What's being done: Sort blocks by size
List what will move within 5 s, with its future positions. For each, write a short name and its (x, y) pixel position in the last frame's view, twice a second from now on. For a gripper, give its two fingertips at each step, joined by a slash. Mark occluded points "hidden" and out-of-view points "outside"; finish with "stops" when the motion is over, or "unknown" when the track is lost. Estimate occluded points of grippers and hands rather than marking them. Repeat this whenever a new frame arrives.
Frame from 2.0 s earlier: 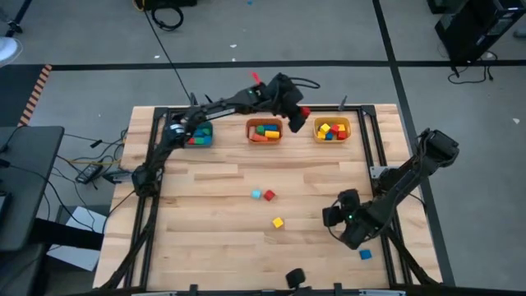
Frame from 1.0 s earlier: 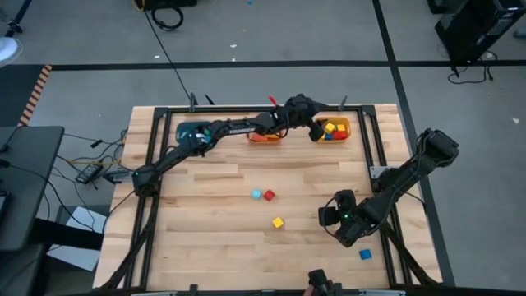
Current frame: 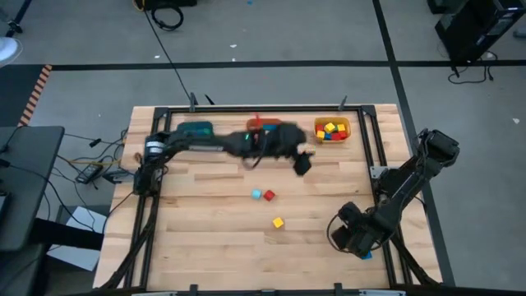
blue cube: (365, 254) hidden hidden hidden (313, 191) (288, 150) (265, 144) (262, 140) (262, 140) (262, 139) (257, 132)
robot's left gripper: (307, 139)/(314, 151) (270, 180)/(278, 192) (253, 204)/(258, 216) (258, 197)/(263, 207) (265, 172)/(270, 187) (262, 151)/(270, 167) (263, 137)/(272, 153) (256, 129)/(267, 143) (258, 130)/(269, 145) (261, 132)/(268, 142) (257, 128)/(261, 133)
robot's right gripper: (342, 232)/(350, 227) (359, 260)/(358, 242) (368, 262)/(364, 246) (358, 250)/(357, 242) (310, 194)/(315, 189) (287, 147)/(288, 142) (259, 147)/(259, 142) (260, 138)/(261, 133) (260, 139)/(261, 134) (260, 142)/(260, 136) (260, 137)/(261, 131)

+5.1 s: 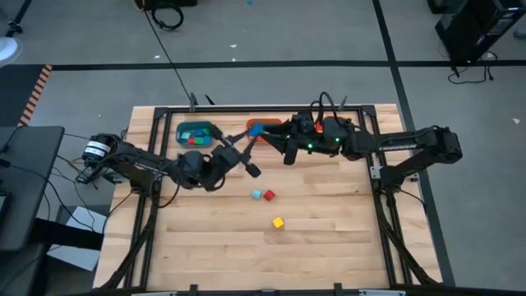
blue cube: (256, 130) (219, 113) (207, 116) (204, 123) (211, 131) hidden hidden hidden hidden hidden hidden
robot's left gripper: (255, 126)/(259, 131) (217, 113)/(223, 115) (204, 113)/(209, 114) (203, 121)/(208, 121) (208, 132)/(213, 132) (198, 135)/(203, 135) (201, 129)/(209, 130) (219, 121)/(227, 125) (226, 130)/(232, 135) (223, 136)/(229, 142) (223, 137)/(229, 144)
robot's right gripper: (261, 135)/(263, 128) (265, 136)/(268, 129) (265, 142)/(269, 135) (265, 142)/(269, 135) (265, 143)/(269, 136) (266, 142)/(270, 134) (266, 142)/(270, 135) (269, 157)/(274, 149) (262, 192)/(264, 181) (264, 196)/(263, 185) (268, 199)/(265, 190)

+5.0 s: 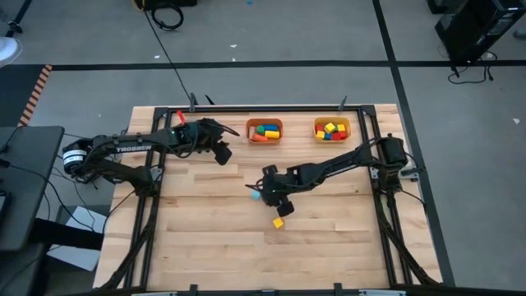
red cube: hidden hidden hidden hidden (266, 197) (271, 186) (278, 169) (281, 159) (278, 159) stops
robot's left gripper: (223, 137)/(229, 144) (223, 138)/(229, 144) (223, 138)/(229, 144) (223, 138)/(229, 144) (226, 144)/(232, 149) (232, 149)/(238, 156) (244, 140)/(249, 148) (255, 130)/(258, 139) (272, 137)/(270, 149) (277, 146)/(273, 157) (276, 142)/(273, 154)
robot's right gripper: (268, 199)/(265, 190) (265, 197)/(262, 188) (272, 200)/(265, 188) (272, 200)/(265, 190) (272, 202)/(266, 193) (270, 201)/(267, 195) (276, 180)/(277, 173) (284, 162)/(285, 155) (278, 164)/(278, 158) (279, 162)/(279, 156) (280, 160)/(280, 154)

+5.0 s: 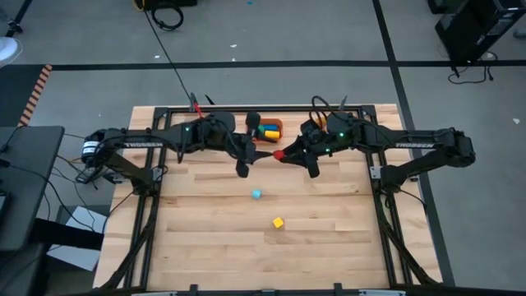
red cube: (279, 155) (279, 155) (279, 156) (278, 158) (273, 155) (268, 148) hidden hidden (198, 135) (198, 135) hidden
robot's left gripper: (276, 142)/(273, 154) (285, 149)/(282, 161) (287, 153)/(284, 163) (286, 155)/(284, 162) (281, 152)/(280, 159) (256, 143)/(258, 147) (214, 126)/(218, 128) (195, 124)/(201, 126) (198, 121)/(205, 125) (227, 122)/(232, 128) (244, 142)/(247, 151)
robot's right gripper: (280, 160)/(280, 154) (280, 158)/(279, 152) (280, 159)/(279, 153) (280, 159)/(280, 153) (285, 155)/(285, 149) (291, 150)/(294, 144) (291, 151)/(294, 145) (290, 155)/(293, 149) (290, 154)/(294, 148) (288, 141)/(293, 137) (288, 159)/(294, 156)

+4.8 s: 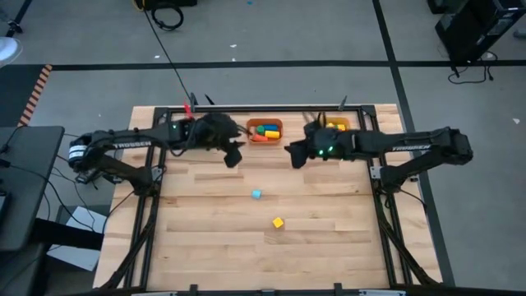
robot's left gripper: (241, 134)/(245, 142) (242, 149)/(246, 157) (255, 172)/(259, 177) (263, 184)/(266, 187) (262, 187)/(270, 192) (258, 180)/(267, 186) (255, 188)/(265, 192) (254, 190)/(263, 194) (256, 193)/(262, 196) (251, 169)/(257, 172) (209, 135)/(216, 137)
robot's right gripper: (285, 147)/(290, 144) (316, 172)/(323, 169) (335, 180)/(342, 176) (334, 186)/(340, 180) (334, 192)/(340, 186) (330, 190)/(336, 184) (328, 189)/(335, 183) stops

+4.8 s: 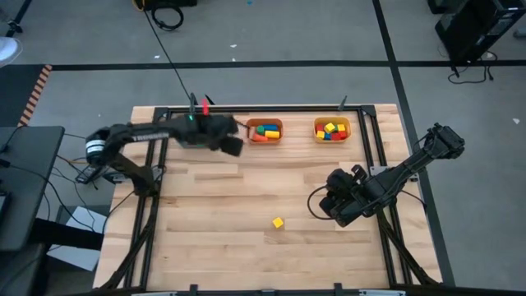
robot's left gripper: (224, 144)/(230, 146) (194, 126)/(201, 128) (187, 129)/(195, 131) (185, 127)/(194, 129) (192, 125)/(201, 128) (195, 126)/(204, 130) (200, 127)/(208, 132) (200, 127)/(208, 133) (203, 125)/(210, 130) stops
robot's right gripper: (327, 189)/(333, 182) (320, 186)/(326, 181) (316, 179)/(323, 175) (315, 174)/(323, 170) (315, 173)/(323, 170) (296, 185)/(299, 175) (280, 215)/(280, 198) (277, 233)/(272, 217) (280, 231)/(275, 218) (275, 224)/(276, 216) (292, 152)/(298, 147)

